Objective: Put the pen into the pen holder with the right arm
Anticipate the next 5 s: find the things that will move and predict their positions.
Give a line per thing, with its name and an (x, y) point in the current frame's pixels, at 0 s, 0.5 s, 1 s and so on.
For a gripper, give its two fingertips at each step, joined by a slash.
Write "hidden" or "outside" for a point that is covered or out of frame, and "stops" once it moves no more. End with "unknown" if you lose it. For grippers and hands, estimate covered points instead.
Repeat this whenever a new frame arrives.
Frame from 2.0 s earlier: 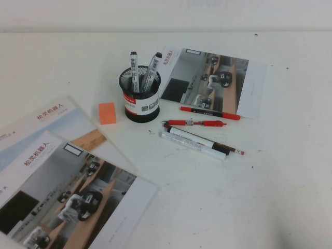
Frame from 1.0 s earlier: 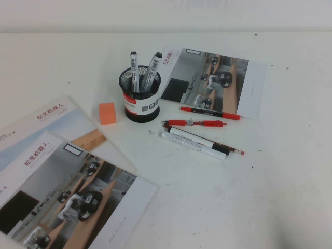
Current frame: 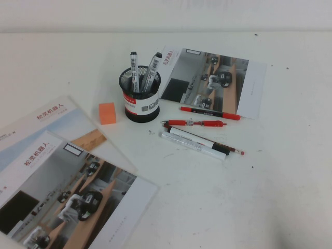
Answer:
white paint marker: (193, 146) (193, 146) (193, 146) (193, 146) (193, 146) (193, 146) (194, 145) (196, 141) (198, 137) (198, 137) (192, 123)
white marker with black cap: (198, 141) (198, 141) (198, 141) (198, 141) (198, 141) (198, 141) (199, 140) (201, 136) (203, 132) stops
dark red pencil with eraser: (204, 140) (204, 140) (204, 140) (204, 140) (204, 140) (204, 140) (204, 138) (206, 135) (207, 130) stops
robot's right gripper: outside outside outside (330, 114)/(330, 114) (225, 130)/(225, 130) (198, 157)/(205, 145) (192, 153)/(197, 142) (190, 153)/(195, 142) (191, 129)/(197, 119) (190, 129)/(195, 119) (192, 143)/(197, 132)

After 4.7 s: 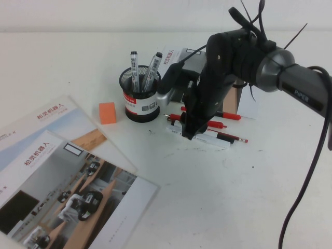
white paint marker: (198, 137) (188, 114) (178, 91) (167, 76) (153, 74) (149, 72) (164, 48) (180, 18) (165, 30) (151, 42) (142, 54)
robot's right gripper: (189, 132)/(194, 122) (192, 142)/(197, 131) (190, 137)/(192, 133) (166, 58)/(171, 54) (150, 77)/(155, 70) (146, 75)/(151, 68) (145, 80)/(149, 74) (159, 16)/(166, 13) (148, 55)/(153, 51) (140, 50)/(146, 46) (135, 46)/(140, 42)

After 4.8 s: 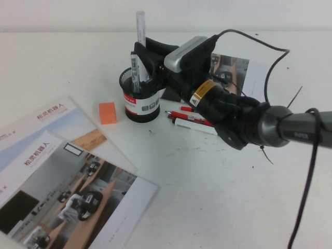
white paint marker: (143, 49) (141, 61) (139, 73) (139, 79) stops
robot's right gripper: (138, 47)/(143, 44) (134, 49)/(139, 46) (126, 58)/(148, 46) (151, 18)/(153, 17) (248, 38)/(248, 38) (300, 136)/(300, 136) outside outside outside outside outside

